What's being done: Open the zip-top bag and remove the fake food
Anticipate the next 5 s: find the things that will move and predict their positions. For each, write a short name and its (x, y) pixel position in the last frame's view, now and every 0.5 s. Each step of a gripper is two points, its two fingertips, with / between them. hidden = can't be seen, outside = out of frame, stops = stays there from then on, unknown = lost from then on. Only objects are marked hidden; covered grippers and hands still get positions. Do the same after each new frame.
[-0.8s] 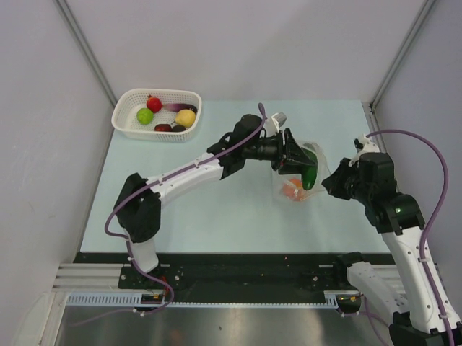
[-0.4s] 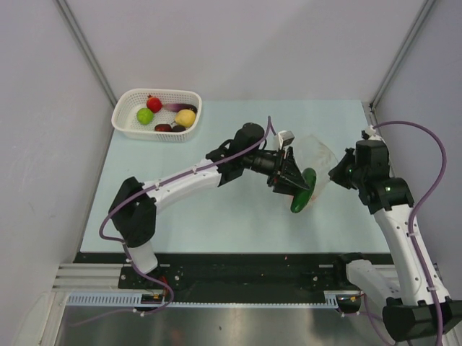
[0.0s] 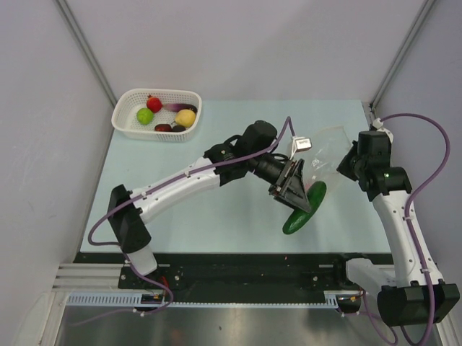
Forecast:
clear zip-top bag: (322, 160) (323, 170) (322, 174) (319, 181) (303, 182) (287, 184) (281, 190) (283, 195) (287, 198) stops
green toy cucumber: (305, 208) (240, 141) (178, 119) (164, 116) stops
orange toy peach: (310, 187) (314, 192) (317, 197) (320, 206) (306, 206) (292, 207) (283, 207) stops
robot's left gripper: (304, 210)/(310, 209) (229, 133)/(239, 131) (166, 122)/(172, 114) (156, 121)/(164, 108) (173, 121)/(179, 116) (280, 160)/(280, 160) (286, 186)/(286, 186) (286, 196)/(288, 197) (286, 197)/(301, 205) (282, 195)/(299, 204) (275, 203)/(293, 214)
robot's right gripper: (342, 166)/(342, 166) (342, 176)/(342, 176) (340, 180)/(340, 180) (338, 184)/(338, 184) (332, 186)/(332, 186) (303, 181)/(303, 181) (290, 178)/(290, 178) (298, 177)/(298, 177) (306, 185)/(306, 185) (309, 187)/(309, 187) (310, 190)/(310, 190)

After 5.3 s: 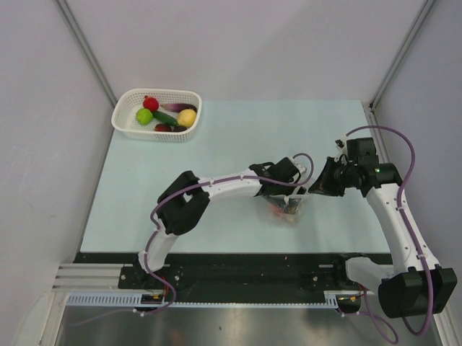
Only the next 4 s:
clear zip-top bag: (287, 202) (286, 195) (294, 191) (304, 183) (314, 178) (324, 171) (335, 165) (344, 165) (321, 155)
orange toy peach: (283, 209) (294, 177) (288, 164) (276, 152) (202, 106) (178, 101) (173, 107) hidden (173, 107)
robot's left gripper: (275, 202)/(292, 213) (288, 176)/(308, 184) (296, 184)/(311, 183) (283, 155)/(289, 164) (190, 94)/(204, 84) (168, 111)/(180, 98) (157, 109)/(172, 95) (197, 128)/(217, 119) (204, 182)/(223, 181)
robot's right gripper: (310, 190)/(310, 190) (305, 190)/(305, 190) (320, 187)/(320, 187) (323, 183)/(323, 183) (329, 177)/(329, 177) (339, 162)/(339, 162) (351, 156)/(351, 156) (325, 152)/(353, 153) (289, 177)/(315, 180)

